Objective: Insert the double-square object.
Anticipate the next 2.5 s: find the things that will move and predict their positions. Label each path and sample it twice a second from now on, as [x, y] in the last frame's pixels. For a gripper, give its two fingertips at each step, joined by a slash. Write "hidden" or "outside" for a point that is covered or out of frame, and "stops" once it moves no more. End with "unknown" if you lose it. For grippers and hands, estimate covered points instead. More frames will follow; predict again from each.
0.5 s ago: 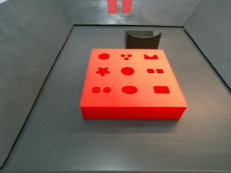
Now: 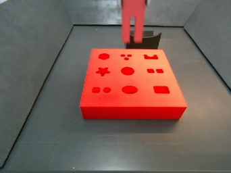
red double-square peg: [133, 17] [143, 43] [155, 51] [161, 51] [162, 53] [159, 54]
robot gripper: [121, 8]/[147, 7] [131, 43]/[156, 43] [145, 48]/[167, 48] [152, 49]/[174, 48] [153, 51]/[174, 50] [150, 52]/[171, 51]

